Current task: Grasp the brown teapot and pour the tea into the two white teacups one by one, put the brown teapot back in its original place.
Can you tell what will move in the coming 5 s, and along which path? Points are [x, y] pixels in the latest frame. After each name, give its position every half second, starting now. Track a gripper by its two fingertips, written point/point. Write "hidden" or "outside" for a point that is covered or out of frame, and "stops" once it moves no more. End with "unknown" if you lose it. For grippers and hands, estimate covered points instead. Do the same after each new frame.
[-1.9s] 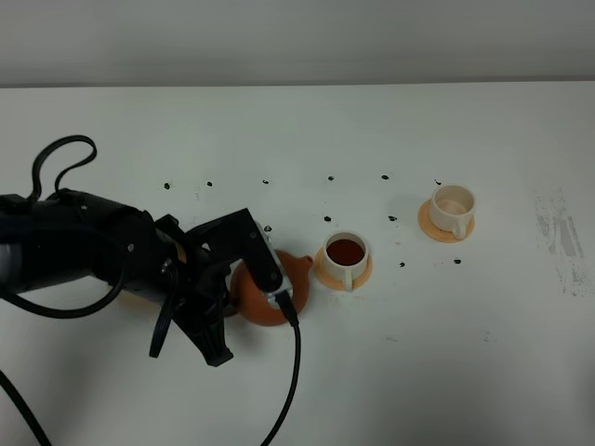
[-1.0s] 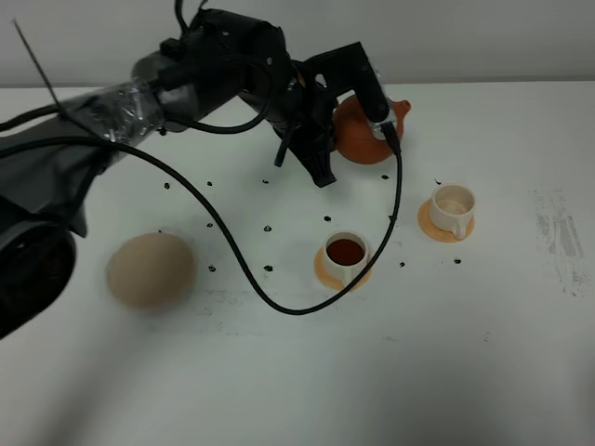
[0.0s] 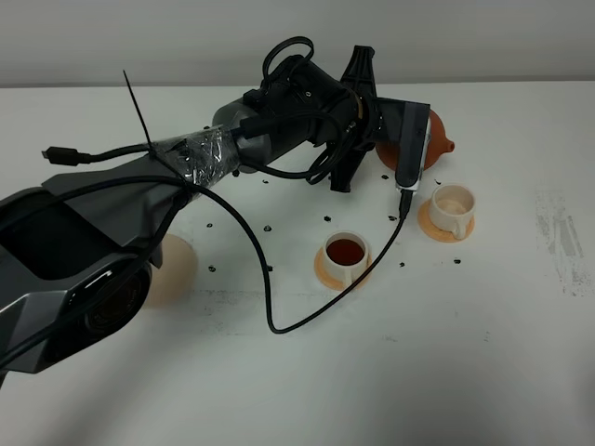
brown teapot: [410, 139] [413, 144] [415, 149] [418, 153] [423, 150] [428, 147] [434, 143] [442, 139] [446, 137] stops
black robot gripper: [373, 136]/[372, 125] [377, 137]/[377, 127] [381, 138]/[382, 128] [386, 139]/[387, 129] [393, 134]/[395, 124] [400, 128]/[403, 119] [408, 122]/[411, 113] [419, 116]/[421, 106] [425, 111]/[428, 102] stops

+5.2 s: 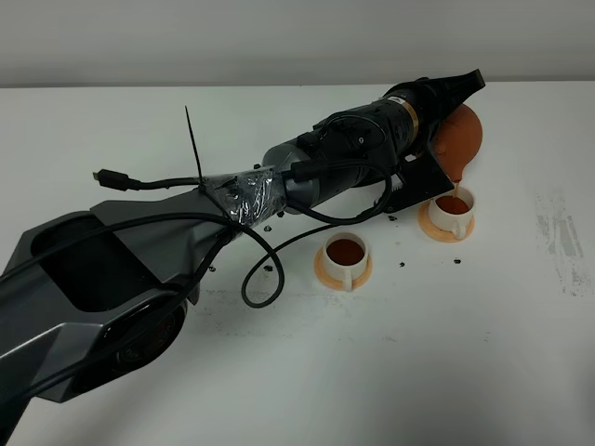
brown teapot: [448, 138] [448, 138] [448, 138] [452, 136] [454, 136] [456, 138] [457, 142] [455, 145] [448, 146] [442, 147] [419, 143]
black robot gripper: [430, 111]/[433, 101] [431, 111]/[434, 101] [432, 111]/[435, 101] [436, 108]/[439, 99] [438, 107]/[441, 98] [441, 108]/[444, 99] [444, 112]/[446, 102] [439, 116]/[441, 107] [426, 123]/[428, 113] [412, 129]/[414, 119] [385, 142]/[384, 132]

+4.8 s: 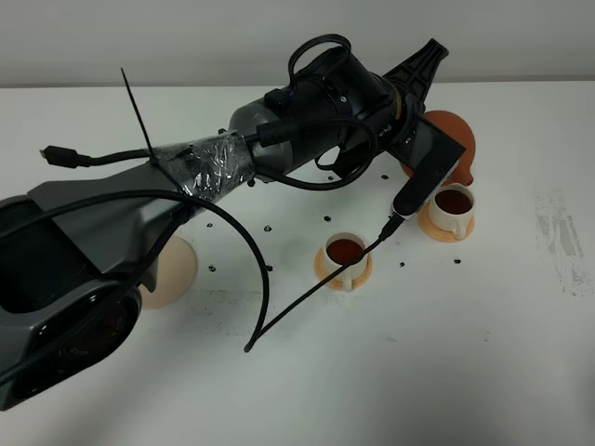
brown teapot: [438, 148] [390, 137] [379, 164] [360, 188] [339, 163] [243, 191] [163, 231] [150, 248] [141, 261] stops
black robot gripper: [404, 133]/[406, 123] [355, 155]/[350, 145] [349, 191]/[341, 184] [331, 216]/[322, 209] [305, 191]/[296, 185] [205, 228]/[195, 221] [129, 270]/[117, 263] [123, 285]/[111, 278] [118, 295]/[106, 289] stops

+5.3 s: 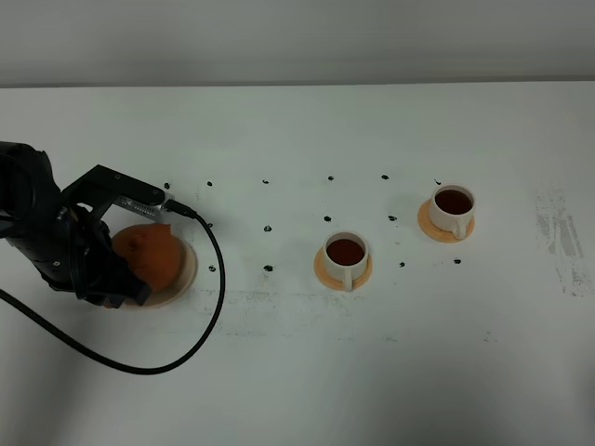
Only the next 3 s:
black robot gripper: [122, 300]/[100, 291] [106, 248]/[90, 218] [70, 229]/[58, 190] outside outside outside outside

